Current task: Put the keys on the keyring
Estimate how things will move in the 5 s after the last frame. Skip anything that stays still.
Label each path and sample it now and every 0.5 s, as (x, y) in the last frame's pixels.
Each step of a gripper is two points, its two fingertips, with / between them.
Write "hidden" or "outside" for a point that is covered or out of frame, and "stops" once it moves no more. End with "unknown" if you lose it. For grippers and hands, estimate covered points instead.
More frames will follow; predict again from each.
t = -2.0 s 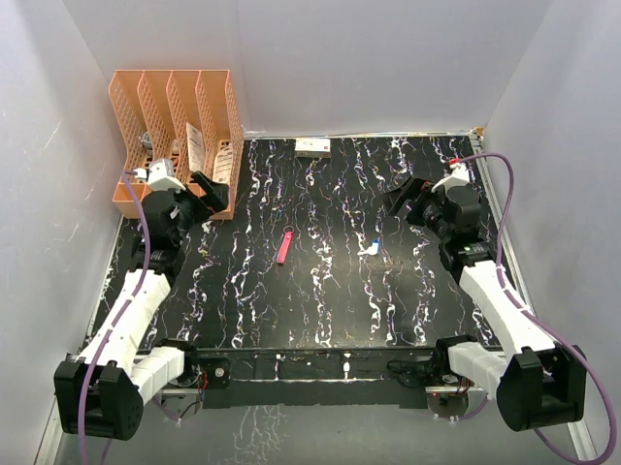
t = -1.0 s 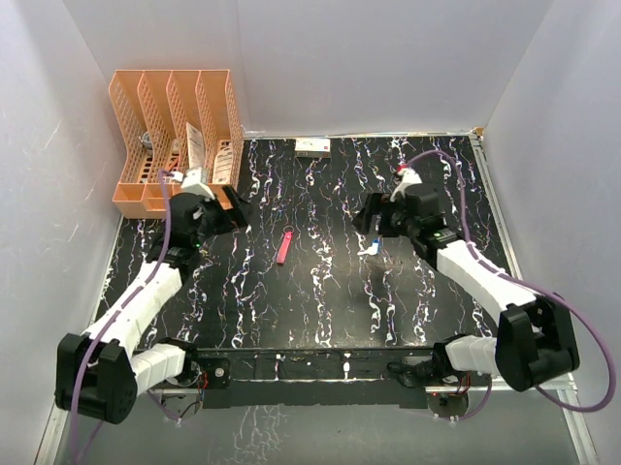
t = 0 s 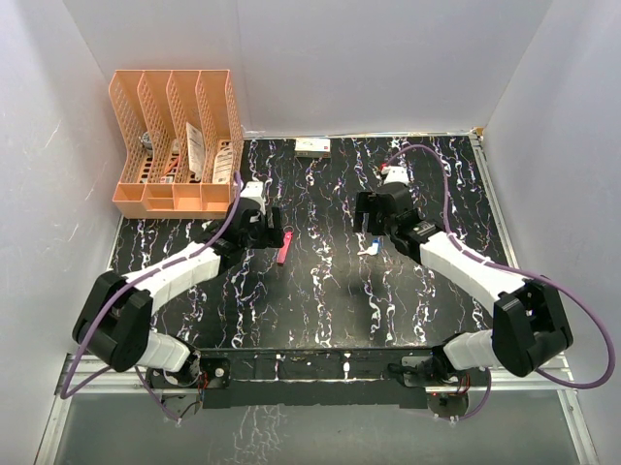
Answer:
pink strap with keyring: (284, 246) (284, 246) (284, 246) (284, 246) (286, 242) (293, 227) (295, 231) (299, 230) (304, 231) (308, 233) (314, 239)
robot's left gripper: (256, 233)/(282, 233) (261, 237)/(285, 239) (265, 245)/(285, 248) (272, 246)/(284, 247) (280, 245)/(282, 245) (286, 228)/(288, 228) (289, 232)/(291, 233) (292, 229)/(293, 230) (300, 229)/(301, 230) (303, 231)/(305, 232) (309, 239)/(310, 240)
robot's right gripper: (356, 219)/(384, 220) (361, 231)/(384, 232) (358, 230)/(382, 230) (358, 228)/(381, 229) (356, 228)/(380, 228) (340, 227)/(361, 226) (333, 218)/(351, 216) (334, 217)/(347, 214) (328, 224)/(339, 219) (326, 223)/(337, 218) (333, 209)/(346, 206)

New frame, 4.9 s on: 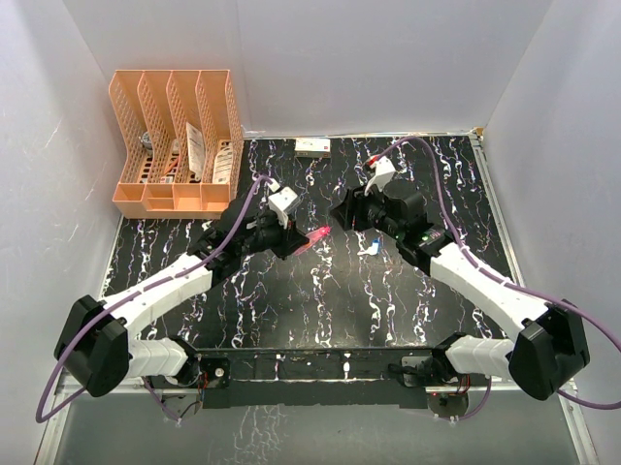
robot's right gripper: (331, 210)/(344, 207) (334, 210)/(348, 208) (341, 209)/(356, 207) (351, 204)/(366, 203) (357, 205)/(373, 205) (344, 210)/(357, 208) (331, 219)/(340, 218) (324, 225)/(333, 223) (320, 225)/(328, 224) stops

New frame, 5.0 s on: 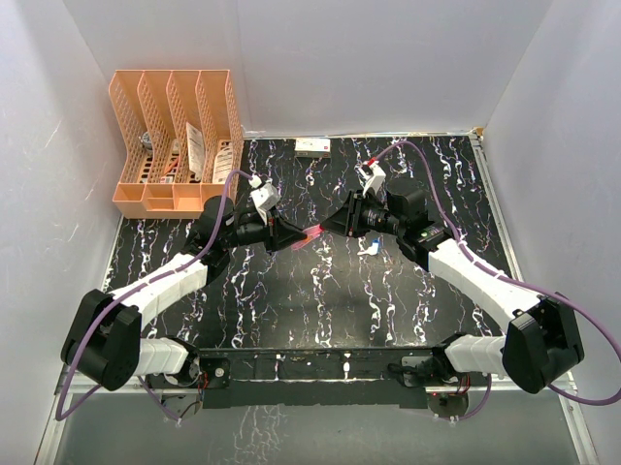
robot's left gripper: (306, 233)/(307, 235) (305, 233)/(306, 234) (301, 227)/(307, 237) (310, 225)/(316, 238) (324, 226)/(329, 242) (325, 227)/(328, 235) (325, 226)/(329, 233) (327, 225)/(330, 230) (326, 226)/(328, 230) (323, 227)/(325, 232) (325, 245)/(326, 250)
robot's right gripper: (321, 224)/(324, 223) (321, 223)/(324, 223) (322, 222)/(324, 222) (321, 223)/(323, 223) (320, 222)/(322, 221) (320, 222)/(322, 221) (320, 222)/(322, 221) (320, 222)/(322, 221) (317, 220)/(326, 220) (327, 215)/(342, 213) (343, 208)/(359, 208)

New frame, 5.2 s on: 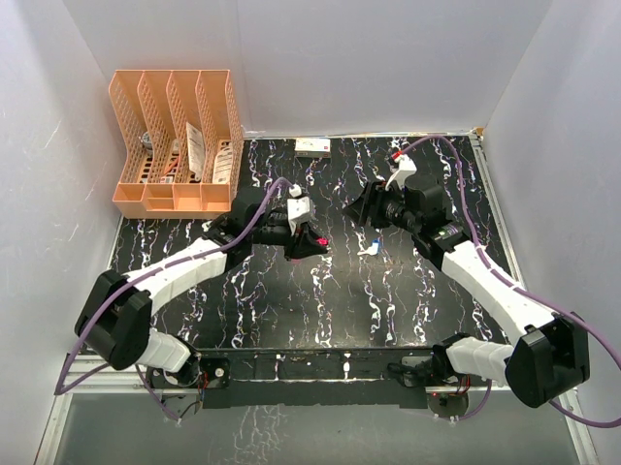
robot's right gripper: (344, 210)/(360, 209) (349, 216)/(369, 215) (344, 222)/(356, 219) (334, 232)/(343, 229) (327, 237)/(334, 235) (326, 238)/(332, 238) (324, 237)/(330, 237) (323, 237)/(328, 237) (321, 234)/(326, 236) (320, 234)/(325, 237) (320, 229)/(324, 231)

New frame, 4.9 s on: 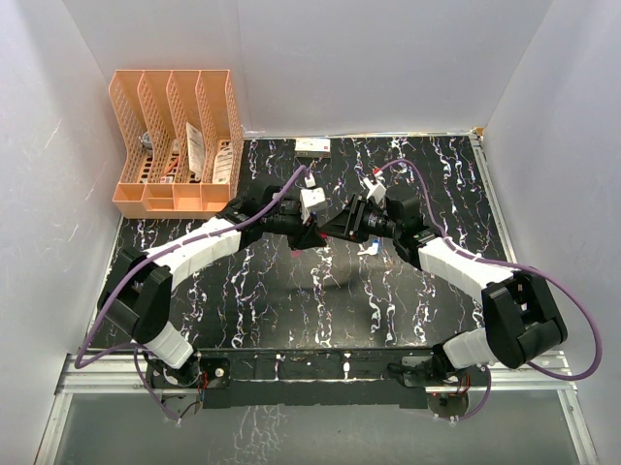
pink strap with keyring: (309, 243) (309, 243) (309, 242) (311, 237) (317, 222) (318, 211) (318, 203) (319, 201) (320, 200) (321, 207) (325, 219)
robot's left gripper: (326, 240)/(327, 244) (326, 240)/(327, 244) (326, 236)/(327, 240) (316, 219)/(327, 242) (294, 211)/(312, 233) (286, 216)/(306, 231) (282, 212)/(309, 231) (285, 212)/(311, 231) (287, 213)/(312, 232) (291, 214)/(315, 235) (292, 210)/(316, 233)
robot's right gripper: (320, 229)/(324, 231) (320, 229)/(323, 231) (321, 229)/(323, 231) (324, 228)/(325, 229) (330, 217)/(331, 218) (334, 197)/(334, 198) (334, 195)/(335, 196) (337, 194)/(337, 196) (337, 192)/(337, 194) (338, 193)/(337, 194) (338, 207)/(339, 208)

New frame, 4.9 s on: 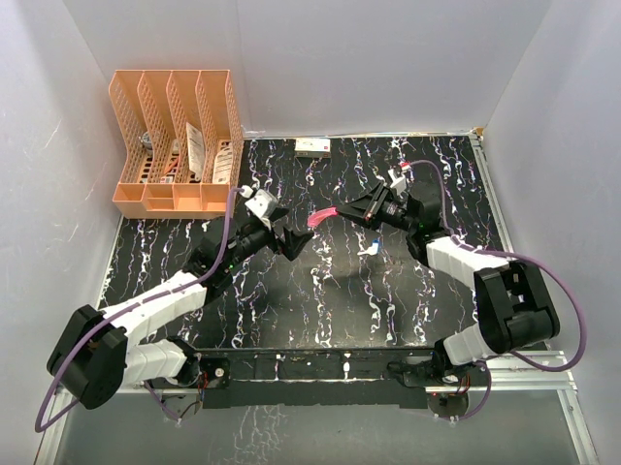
pink strap with keyring: (323, 215) (335, 237) (346, 258) (349, 264) (349, 264) (348, 264) (347, 264) (345, 264) stops
robot's left gripper: (290, 211)/(314, 232) (303, 217)/(322, 246) (304, 216)/(323, 243) (299, 220)/(320, 246) (296, 221)/(318, 246) (291, 219)/(314, 243) (278, 212)/(305, 236) stops
robot's right gripper: (337, 208)/(338, 209) (341, 210)/(343, 210) (331, 228)/(340, 227) (345, 239)/(356, 239) (329, 268)/(346, 261) (329, 266)/(346, 257) (336, 263)/(341, 260) (329, 232)/(332, 231) (322, 253)/(341, 245) (325, 259)/(343, 251) (330, 259)/(339, 256)

